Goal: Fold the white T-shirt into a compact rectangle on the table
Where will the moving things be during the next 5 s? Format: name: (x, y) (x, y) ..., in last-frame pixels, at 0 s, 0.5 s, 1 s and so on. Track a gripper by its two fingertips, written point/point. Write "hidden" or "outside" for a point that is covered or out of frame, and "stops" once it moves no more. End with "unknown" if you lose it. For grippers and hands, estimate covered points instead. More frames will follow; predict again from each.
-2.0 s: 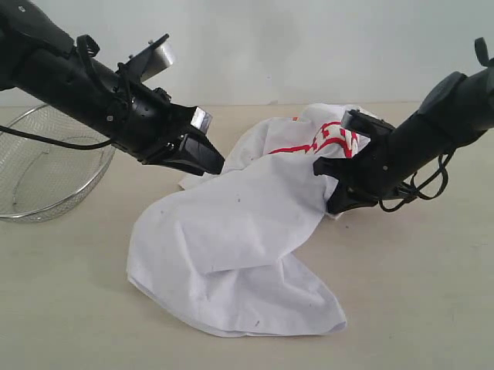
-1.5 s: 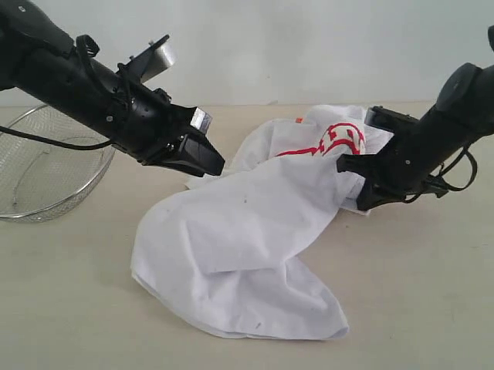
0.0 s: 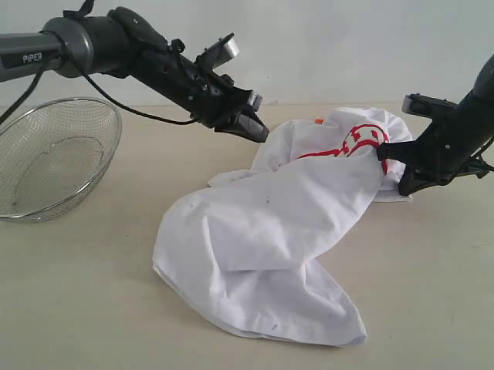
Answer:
white T-shirt with red lettering: (276, 225) (276, 225) (276, 225) (274, 225) (272, 224) (269, 223) (266, 220) (260, 216) stops
wire mesh basket: (51, 160) (51, 160) (51, 160) (51, 160) (51, 160) (51, 160) (51, 160) (51, 160) (45, 161) (40, 162) (40, 162)
robot's left gripper: (267, 137)/(269, 137) (261, 155)/(262, 155) (261, 163)/(263, 164) (261, 180)/(263, 180) (244, 179)/(245, 179) (221, 172)/(222, 172) (213, 168)/(215, 168) (185, 160)/(187, 161) (173, 155)/(175, 155) (203, 144)/(205, 144) (219, 149)/(221, 149)
robot's right gripper: (398, 193)/(399, 193) (383, 193)/(383, 193) (382, 193)/(382, 193) (379, 193)/(379, 193) (379, 193)/(379, 193) (383, 195)/(383, 195) (391, 196)/(391, 196) (398, 197)/(398, 197) (427, 190)/(427, 190) (399, 164)/(399, 164) (399, 151)/(399, 151)

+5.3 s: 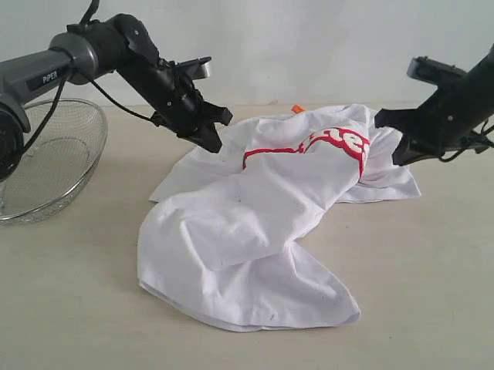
white T-shirt with red lettering: (260, 215) (260, 215) (260, 215) (261, 215) (263, 215) (268, 214) (268, 214) (268, 214) (269, 213) (274, 211) (280, 210)
robot's left gripper: (219, 147)/(221, 147) (225, 137)/(227, 137) (249, 140)/(251, 140) (242, 161)/(244, 161) (241, 161)/(242, 162) (239, 158)/(241, 158) (227, 143)/(229, 143) (235, 138)/(237, 138) (244, 135)/(246, 135) stops
robot's right gripper: (393, 161)/(393, 161) (357, 172)/(358, 172) (356, 190)/(357, 190) (372, 200)/(372, 200) (437, 196)/(437, 196) (443, 168)/(444, 168) (414, 123)/(415, 123) (399, 178)/(399, 178) (389, 196)/(389, 197) (399, 199)/(399, 199) (425, 180)/(425, 180)

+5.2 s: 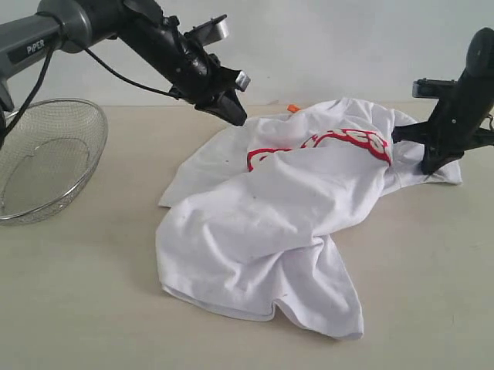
white T-shirt with red lettering: (282, 209) (282, 209) (282, 209) (282, 209) (282, 209) (283, 210) (294, 220) (312, 233) (334, 241) (343, 241) (343, 241)
robot's left gripper: (245, 119)/(247, 119) (245, 107)/(247, 107) (227, 120)/(229, 120) (192, 249)/(194, 250) (181, 291)/(183, 292) (185, 288)/(188, 289) stops
robot's right gripper: (427, 171)/(427, 171) (413, 141)/(413, 141) (381, 229)/(382, 229) (345, 277)/(376, 283) (332, 296)/(360, 302) (331, 307)/(333, 307) (367, 313)/(367, 313) (433, 334)/(433, 334) outside outside outside

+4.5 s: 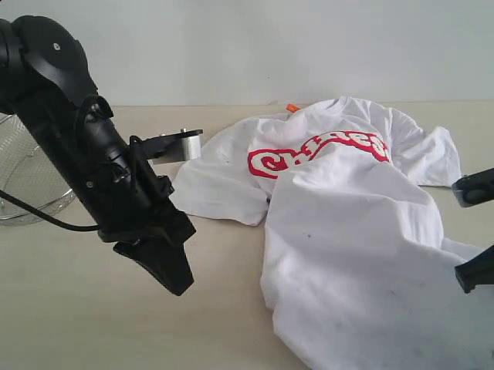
white T-shirt with red lettering: (343, 241) (343, 241) (343, 241) (343, 241) (343, 241) (342, 241) (341, 240) (339, 238) (336, 236) stops
robot's left gripper: (185, 289)/(187, 290) (185, 289)/(188, 290) (186, 288)/(188, 289) (218, 212)/(221, 213) (240, 187)/(242, 187) (218, 210)/(220, 210) (176, 186)/(178, 186) (220, 187)/(222, 187) (200, 200)/(202, 200) (185, 199)/(187, 199) (182, 199)/(184, 199)
robot's right gripper: outside outside (428, 266)/(439, 264) (346, 273)/(346, 273) (340, 262)/(340, 262) (336, 253)/(336, 253) (334, 249)/(334, 249) (333, 248)/(334, 248) (337, 256)/(338, 256) (347, 219)/(347, 219) (350, 233)/(351, 233)

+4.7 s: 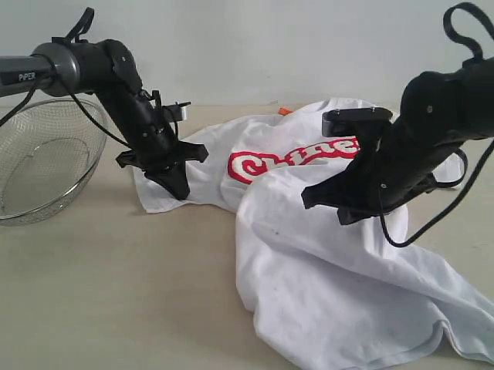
white T-shirt with red lettering: (332, 234) (336, 233) (340, 231) (343, 230) (343, 230) (343, 230) (343, 230) (338, 230) (329, 230) (325, 231) (324, 231)
robot's left gripper: (183, 199)/(185, 199) (181, 198)/(183, 198) (175, 198)/(177, 198) (172, 197)/(174, 197) (167, 192)/(169, 192) (183, 185)/(185, 185) (246, 179)/(248, 179) (234, 199)/(236, 199) (203, 198)/(206, 198) (190, 184)/(192, 184) (204, 129)/(207, 128)
robot's right gripper: (340, 221)/(340, 221) (377, 237)/(378, 237) (436, 231)/(436, 231) (411, 211)/(411, 211) (352, 266)/(353, 266) (390, 282)/(391, 282) (391, 282)/(391, 282) (384, 280)/(385, 280) (380, 281)/(380, 281) (332, 269)/(333, 269) (257, 323)/(304, 309)

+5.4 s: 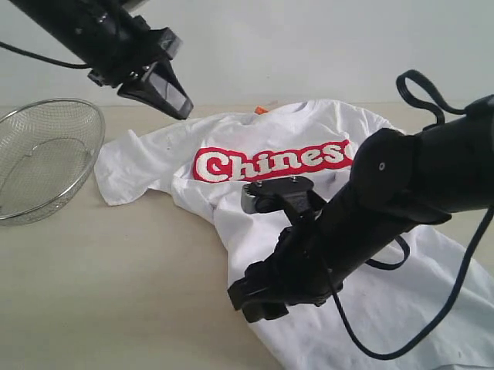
white T-shirt with red lettering: (324, 231) (321, 232) (317, 232) (311, 232) (308, 232) stops
robot's left gripper: (188, 111)/(191, 111) (136, 245)/(139, 245) (159, 297)/(161, 298) (168, 304)/(170, 304) (178, 321)/(180, 321) (173, 318)/(202, 313) (191, 325)/(219, 311) (194, 321)/(220, 306) (209, 323)/(223, 316) (214, 317)/(216, 316) (185, 310)/(214, 304)
robot's right gripper: (242, 315)/(282, 301) (254, 327)/(285, 316) (265, 331)/(266, 331) (245, 318)/(245, 318) (231, 316)/(232, 316) (225, 314)/(226, 314) (224, 311)/(224, 311) (223, 308)/(224, 308) stops

